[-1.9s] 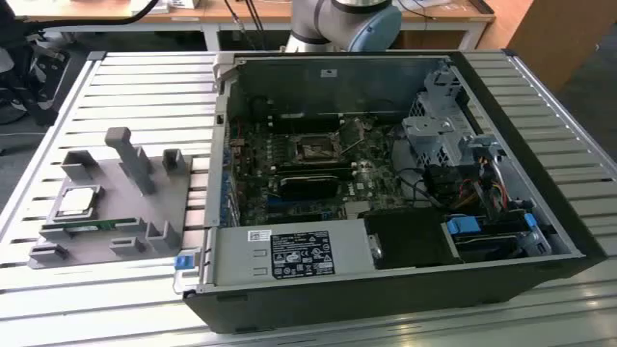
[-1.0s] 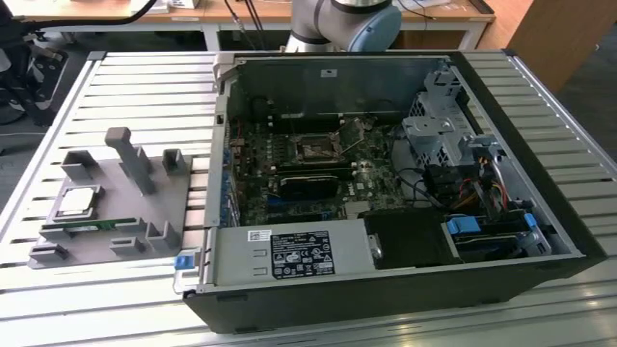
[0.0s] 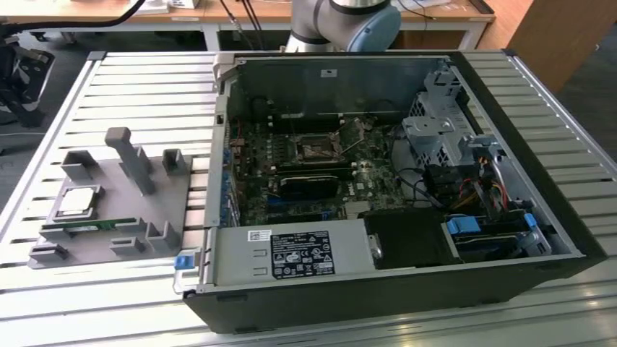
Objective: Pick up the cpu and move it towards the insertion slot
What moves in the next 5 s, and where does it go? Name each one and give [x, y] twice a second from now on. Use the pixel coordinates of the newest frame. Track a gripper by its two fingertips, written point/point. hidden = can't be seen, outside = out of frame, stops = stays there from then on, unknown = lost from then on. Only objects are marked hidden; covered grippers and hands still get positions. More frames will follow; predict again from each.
gripper: [38, 122]/[38, 122] [36, 123]/[35, 123] [36, 125]/[35, 125] [37, 127]/[36, 128] [40, 130]/[33, 130] [43, 132]/[31, 133] [43, 134]/[31, 134] stops

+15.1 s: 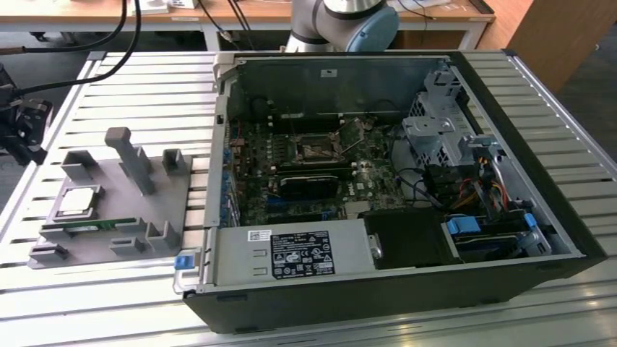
gripper: [46, 158]/[34, 159] [47, 160]/[36, 160] [49, 161]/[37, 162] [50, 163]/[39, 164] [51, 164]/[40, 165] [52, 165]/[41, 166] [53, 166]/[42, 167] [54, 167]/[43, 167] [55, 168]/[43, 169] [63, 168]/[38, 170] [70, 170]/[34, 173]

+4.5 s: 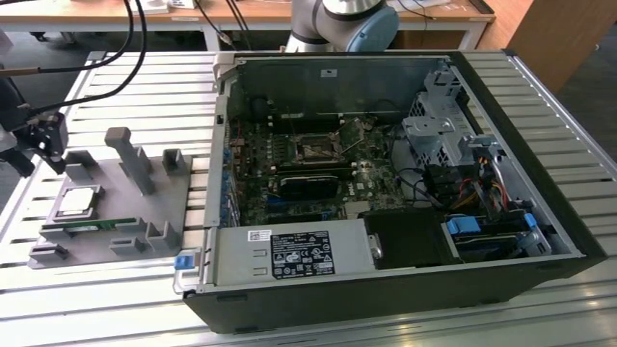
gripper: [63, 168]/[38, 170] [70, 170]/[34, 173] [74, 172]/[33, 175] [76, 175]/[37, 178] [80, 178]/[41, 181] [81, 180]/[42, 183] [82, 181]/[43, 184] [83, 182]/[44, 185] [84, 183]/[45, 186] stops

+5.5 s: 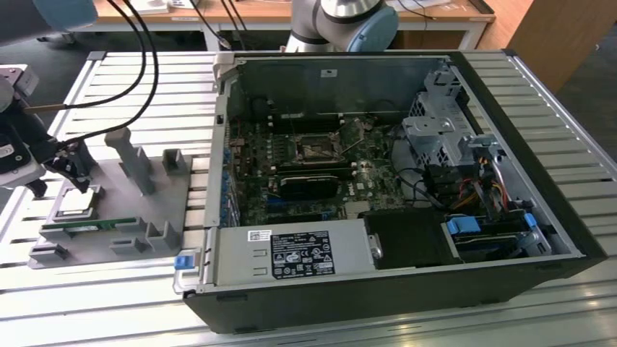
gripper: [87, 187]/[49, 190] [88, 188]/[50, 191] [89, 190]/[52, 193] [91, 191]/[54, 195] [92, 192]/[55, 195] [93, 192]/[56, 196] [93, 193]/[57, 196] [94, 194]/[58, 197] stops

